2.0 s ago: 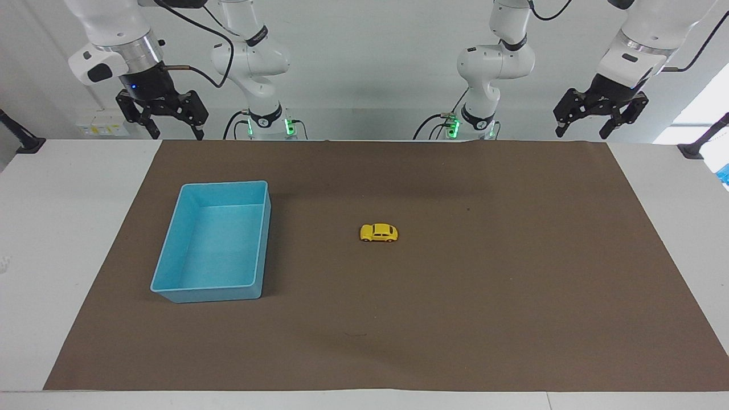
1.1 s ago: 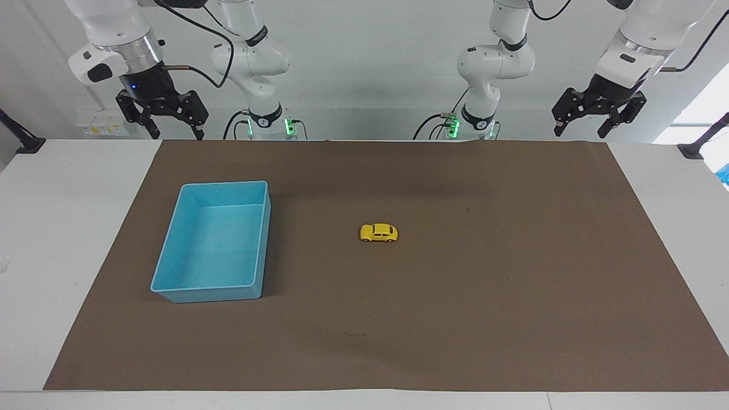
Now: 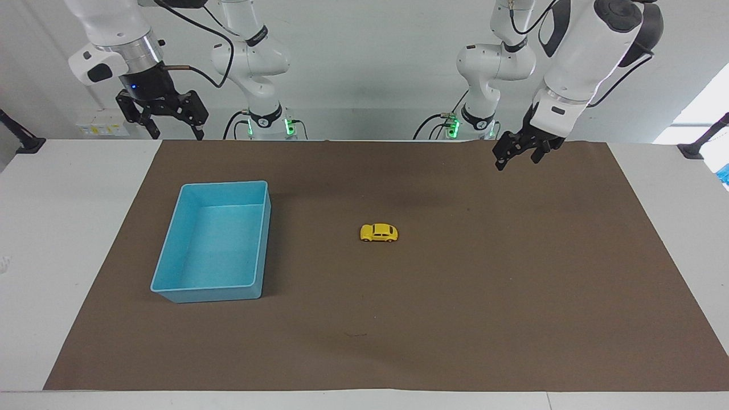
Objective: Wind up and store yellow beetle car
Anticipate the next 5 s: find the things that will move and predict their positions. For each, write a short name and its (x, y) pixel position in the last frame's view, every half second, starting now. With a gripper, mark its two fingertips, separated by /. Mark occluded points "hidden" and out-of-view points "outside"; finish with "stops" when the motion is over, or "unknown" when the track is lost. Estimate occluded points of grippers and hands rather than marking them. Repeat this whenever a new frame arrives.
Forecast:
yellow beetle toy car: (378, 232) (378, 232) (378, 232) (378, 232) (378, 232) (378, 232) (378, 232) (378, 233) (382, 236) (396, 237) (411, 239)
robot's left gripper: (490, 175)/(521, 166) (477, 185)/(496, 166) (450, 204)/(453, 178) (412, 224)/(411, 197) (396, 232)/(396, 205) (382, 245)/(381, 218) (381, 245)/(380, 224) (382, 242)/(381, 228) (385, 241)/(383, 230) (401, 243)/(399, 231) (421, 245)/(418, 233)

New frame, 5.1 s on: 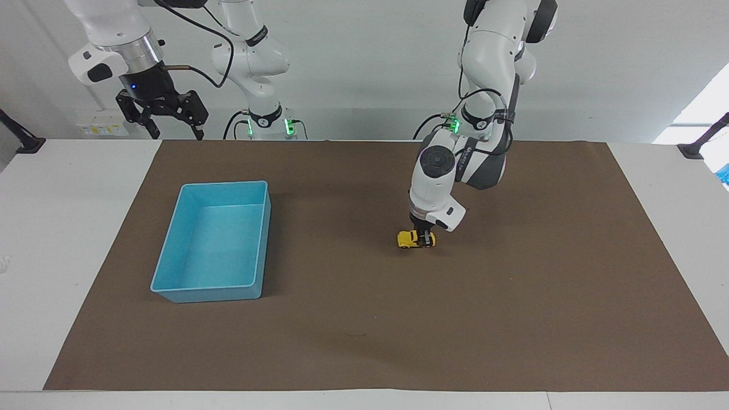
yellow beetle toy car: (416, 239) (412, 239) (353, 237) (302, 236) (286, 236) stops
robot's left gripper: (422, 245)/(419, 233) (427, 250)/(422, 225) (427, 247)/(422, 220) (429, 249)/(423, 222) (437, 250)/(433, 222) (441, 241)/(450, 215) (464, 240)/(482, 217) (506, 220)/(532, 204) (539, 200)/(573, 192) (569, 181)/(608, 181) (578, 144)/(620, 146)
robot's right gripper: (158, 136)/(199, 137) (158, 136)/(199, 137) (158, 136)/(199, 137) (158, 136)/(199, 137) (158, 136)/(199, 137) (158, 136)/(199, 137) (158, 136)/(199, 137) (165, 136)/(207, 133) (184, 139)/(226, 124) (203, 139)/(234, 116) (225, 143)/(243, 116)

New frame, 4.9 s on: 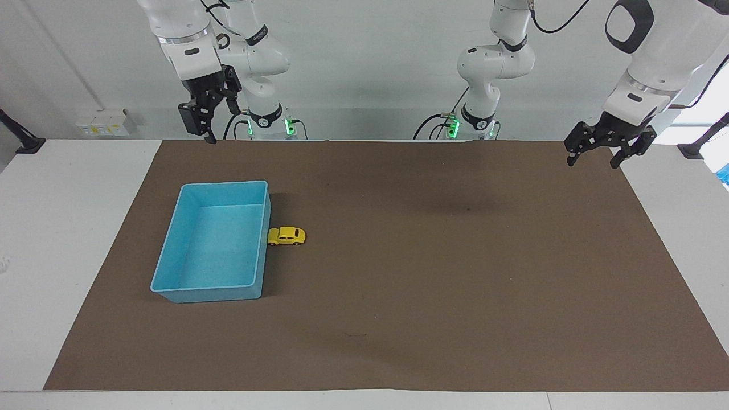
robot's left gripper: (577, 155)/(618, 157) (568, 127)/(612, 130) (552, 128)/(594, 133) stops
robot's right gripper: (215, 141)/(236, 115) (245, 156)/(255, 128) (260, 178)/(266, 148) (266, 193)/(271, 163) (270, 204)/(274, 176) (273, 213)/(277, 186) (277, 225)/(280, 198) (280, 237)/(283, 211) (282, 244)/(285, 219) (284, 244)/(286, 220) (288, 239)/(289, 227)

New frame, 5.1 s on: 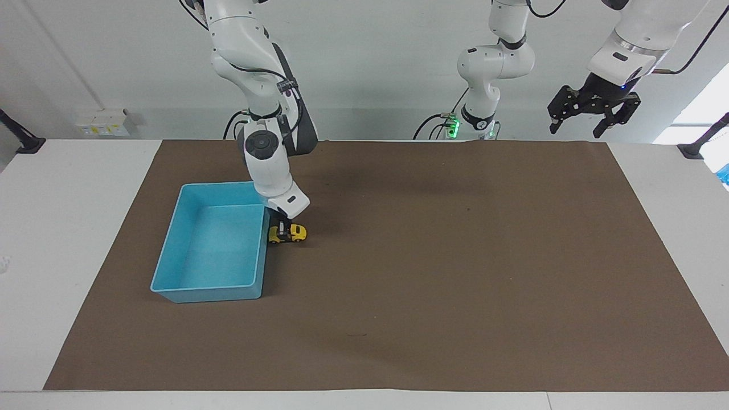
yellow beetle toy car: (287, 233) (294, 236) (292, 232) (288, 225) (267, 222) (238, 221) (217, 220) (216, 219) (217, 223) (221, 228) (224, 230)
robot's right gripper: (289, 239)/(289, 227) (296, 242)/(296, 230) (295, 240)/(295, 227) (289, 229)/(289, 216) (266, 228)/(266, 214) (237, 227)/(238, 213) (218, 226)/(219, 212) (217, 224)/(218, 211) (217, 228)/(219, 215) (223, 234)/(224, 221) (226, 236)/(227, 223)

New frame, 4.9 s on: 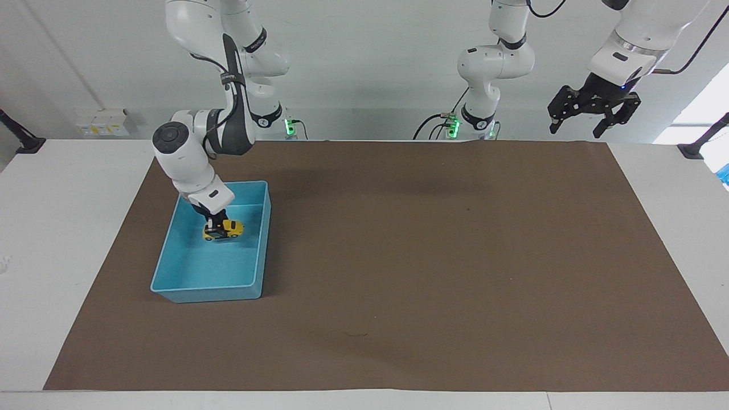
robot's right gripper: (225, 236)/(226, 223) (226, 236)/(227, 224) (226, 236)/(227, 224) (225, 240)/(227, 218) (224, 242)/(226, 215) (221, 245)/(223, 218) (218, 244)/(220, 217) (211, 238)/(214, 210) (198, 236)/(203, 208) (189, 231)/(196, 204) (183, 227)/(192, 200)

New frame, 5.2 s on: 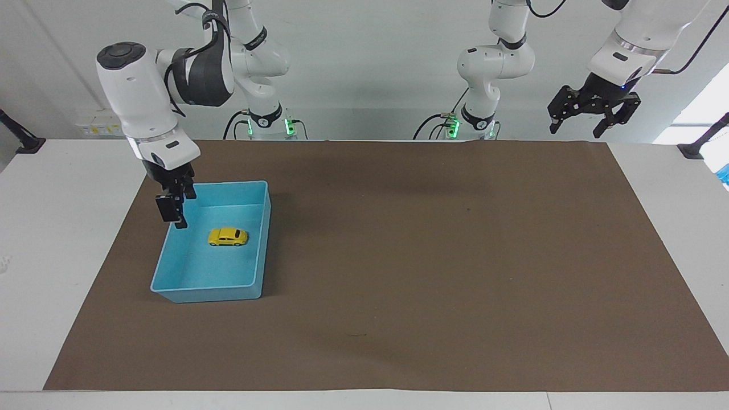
robot's right gripper: (182, 223)/(190, 197) (183, 209)/(192, 184) (173, 192)/(195, 167) (177, 180)/(213, 159) (177, 165)/(218, 152) (179, 157)/(221, 149) (167, 160)/(210, 155) (165, 157)/(209, 153) (167, 155)/(210, 152) stops

